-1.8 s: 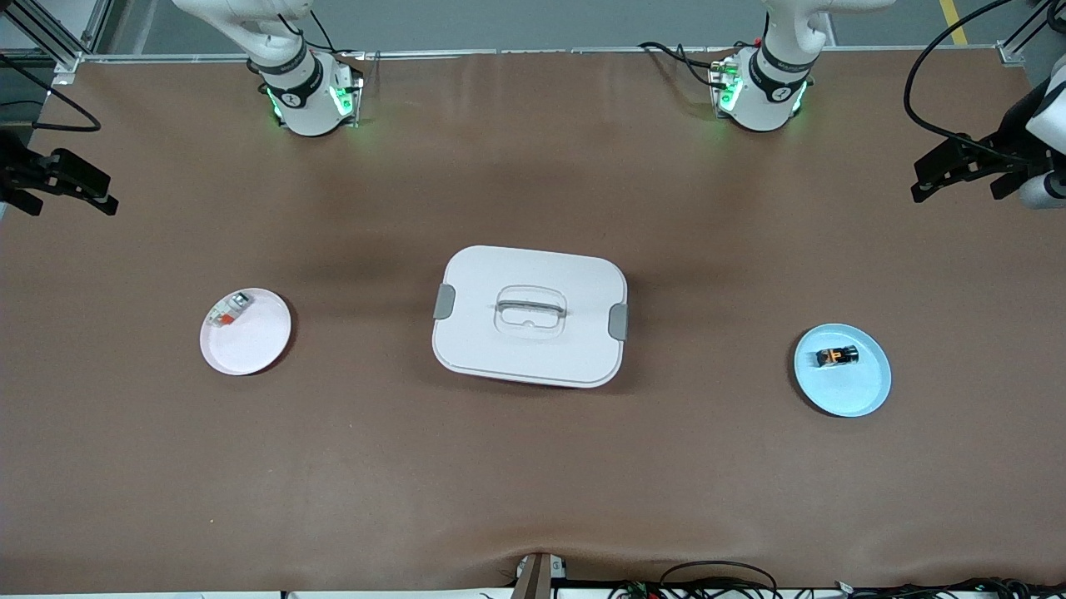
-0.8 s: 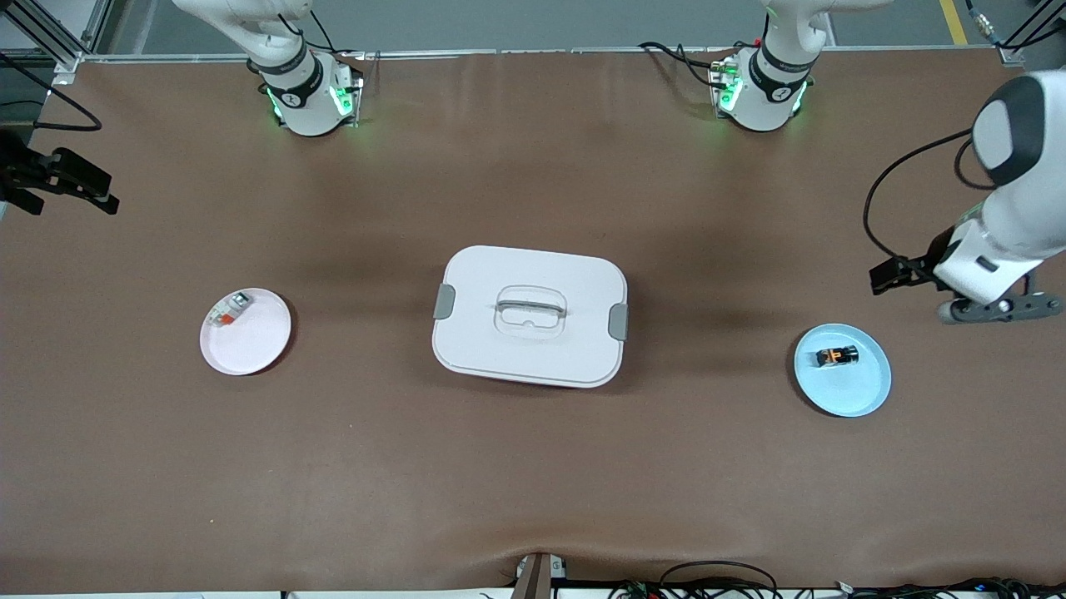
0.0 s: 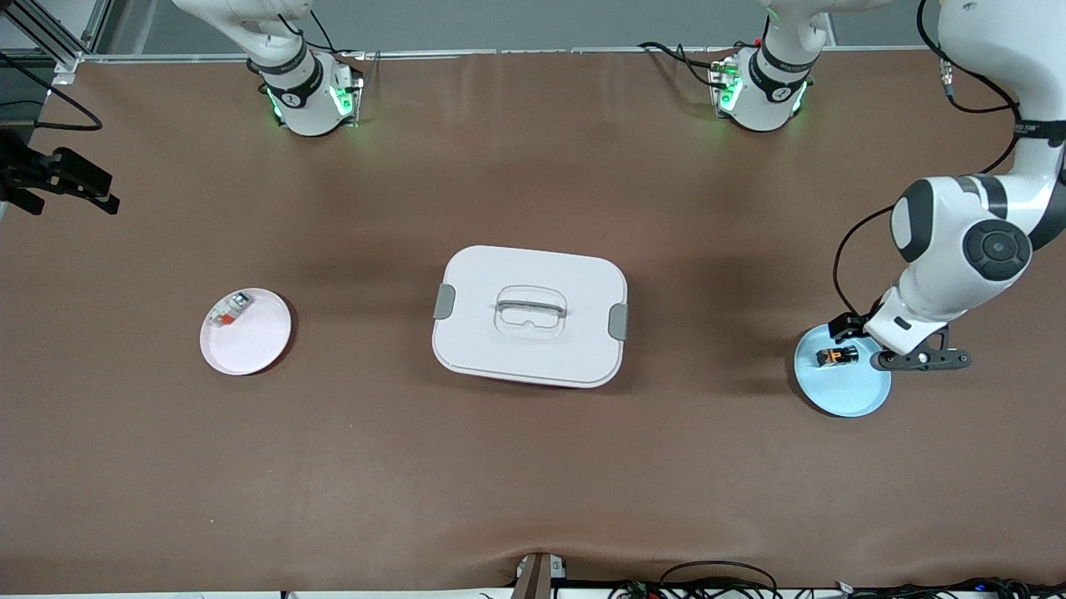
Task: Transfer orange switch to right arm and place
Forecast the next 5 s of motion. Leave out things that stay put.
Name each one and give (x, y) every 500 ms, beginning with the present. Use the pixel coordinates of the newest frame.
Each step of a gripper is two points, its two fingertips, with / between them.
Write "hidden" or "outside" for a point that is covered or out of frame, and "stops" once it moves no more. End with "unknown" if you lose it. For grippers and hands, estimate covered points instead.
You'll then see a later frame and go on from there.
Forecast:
orange and black switch: (838, 356) (838, 356) (838, 356) (838, 356) (838, 356) (838, 356) (842, 351) (824, 340) (765, 326) (695, 302) (625, 275)
robot's left gripper: (839, 340)/(891, 339) (827, 355)/(875, 354) (820, 356)/(866, 355) (817, 356)/(862, 355) (815, 357)/(856, 356) (821, 362)/(856, 362) (832, 363)/(870, 362) (821, 348)/(860, 343) (756, 336)/(793, 325) (667, 306)/(700, 288) (559, 262)/(589, 236)
robot's right gripper: (45, 209)/(115, 208) (46, 209)/(116, 208) (61, 210)/(131, 207) (66, 206)/(136, 205) (99, 206)/(162, 203) (161, 197)/(223, 198) (235, 184)/(292, 182) (300, 181)/(354, 175) (351, 186)/(402, 179) (397, 191)/(440, 182) (451, 194)/(488, 182)

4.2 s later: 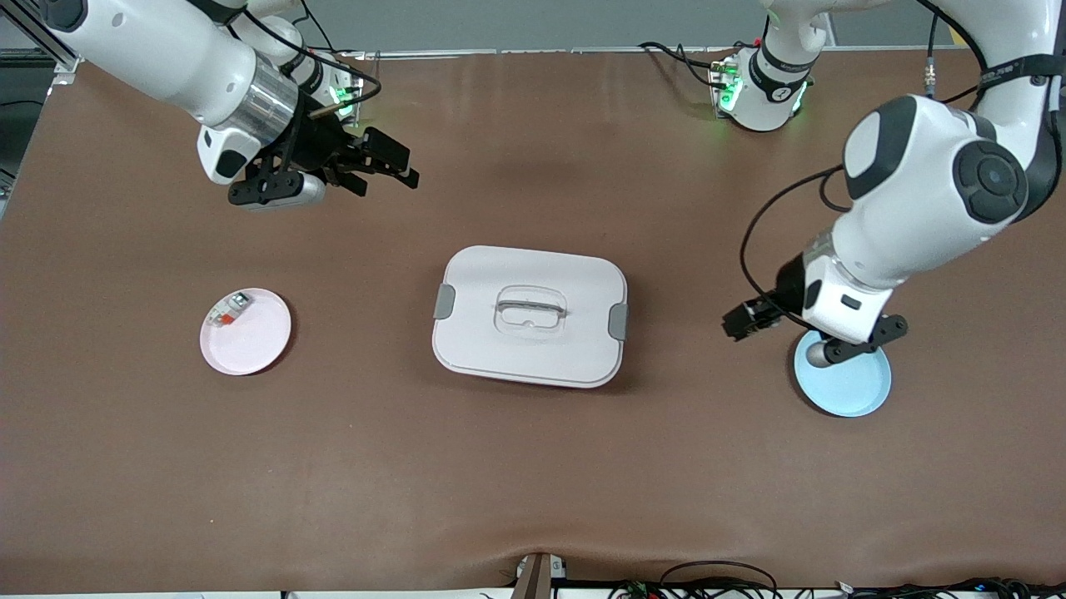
orange and black switch: (743, 321) (673, 294) (603, 267) (534, 240) (509, 226) (495, 219) (492, 218) (491, 218) (491, 218) (490, 223) (435, 208)
robot's left gripper: (729, 331)/(765, 317) (632, 290)/(663, 269) (547, 258)/(575, 231) (517, 249)/(542, 218) (492, 234)/(515, 200) (479, 234)/(500, 199) (478, 233)/(498, 198) (478, 234)/(498, 198) (478, 234)/(498, 198) (506, 261)/(532, 215) (636, 340)/(663, 297)
robot's right gripper: (366, 189)/(415, 181) (415, 191)/(457, 180) (459, 195)/(495, 182) (458, 204)/(491, 195) (464, 217)/(497, 210) (479, 219)/(514, 212) (483, 223)/(518, 217) (497, 226)/(515, 223) (498, 226)/(515, 223) (498, 225)/(514, 222) (444, 210)/(465, 204)

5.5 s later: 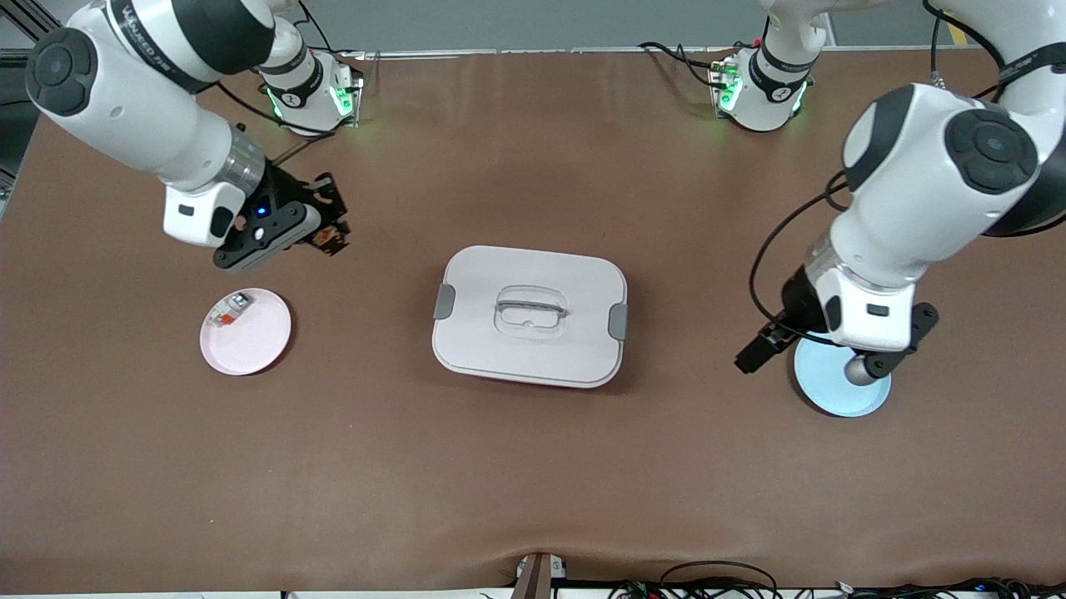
orange and black switch: (330, 235) (273, 270) (261, 284) (249, 297) (238, 311) (235, 320) (241, 323) (250, 323) (255, 322) stops
robot's left gripper: (743, 366)/(783, 331) (841, 336)/(893, 308) (877, 299)/(939, 279) (910, 256)/(983, 242) (916, 229)/(988, 219) (911, 215)/(983, 207) stops
robot's right gripper: (323, 243)/(346, 228) (263, 283)/(283, 265) (245, 311)/(260, 291) (221, 314)/(233, 294) (233, 326)/(243, 306) (225, 336)/(234, 316) (233, 336)/(240, 318) (246, 335)/(253, 316) (254, 331)/(259, 312) (257, 329)/(263, 311) (252, 340)/(262, 309)

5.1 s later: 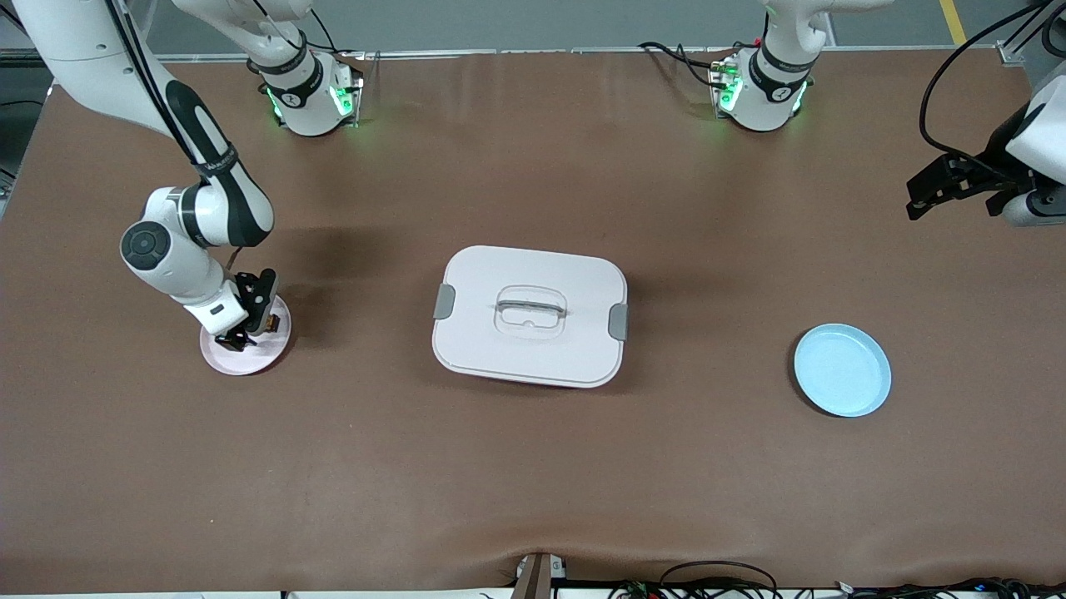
robot's right gripper: (251, 342)/(262, 307) (240, 345)/(261, 307) (222, 332)/(264, 311) (214, 328)/(260, 320) (206, 320)/(254, 317) (169, 305)/(222, 305) (125, 269)/(185, 269) (100, 269)/(164, 269) (80, 259)/(147, 260) (72, 252)/(140, 252) (51, 235)/(120, 238)

